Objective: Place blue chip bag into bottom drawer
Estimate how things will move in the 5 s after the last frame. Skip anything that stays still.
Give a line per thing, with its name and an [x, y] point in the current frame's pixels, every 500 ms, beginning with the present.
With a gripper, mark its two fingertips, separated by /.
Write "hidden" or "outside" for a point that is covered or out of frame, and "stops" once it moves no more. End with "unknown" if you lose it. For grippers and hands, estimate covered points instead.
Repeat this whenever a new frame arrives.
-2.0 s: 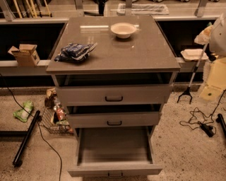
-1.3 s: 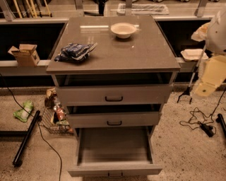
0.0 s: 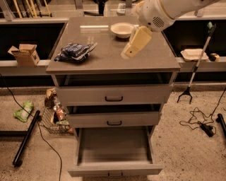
blue chip bag: [75, 52] [75, 52] [75, 52] [75, 52] [75, 52] [75, 52] [75, 52] [75, 52] [74, 52] [75, 50] [82, 49]
robot gripper: [124, 57]/[125, 51] [119, 57]/[120, 51] [106, 58]/[107, 51] [94, 56]/[95, 49] [88, 55]/[89, 47] [87, 58]/[87, 49] [84, 60]/[85, 51] [83, 61]/[83, 52] [81, 58]/[81, 54] [83, 51]/[82, 49] [89, 44]/[88, 42]

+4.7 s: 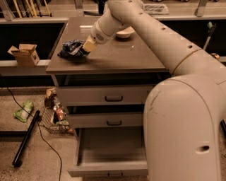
blue chip bag: [75, 49] [85, 50] [89, 51] [85, 57] [85, 67] [87, 79] [88, 87] [89, 100] [90, 118] [91, 128] [93, 132]
robot gripper: [83, 49]/[83, 47] [91, 41]/[90, 39] [94, 39]/[93, 36] [90, 44]/[90, 42] [90, 54]/[89, 52] [90, 67]/[90, 64] [91, 76]/[91, 72] [92, 89]/[93, 86] [94, 110]/[95, 107] [95, 122]/[96, 119] [97, 127]/[97, 125]

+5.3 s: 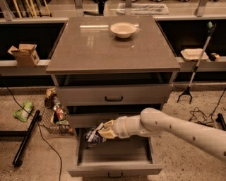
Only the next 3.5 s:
blue chip bag: [95, 136] [96, 140] [96, 142] [101, 141] [105, 142] [107, 142] [108, 142] [108, 144]
robot gripper: [98, 132]/[99, 130] [100, 138]/[100, 135] [100, 139]/[101, 137] [104, 140]/[104, 138] [107, 140]/[108, 138] [109, 140]/[110, 139] [110, 141]/[110, 139] [107, 144]/[110, 138]

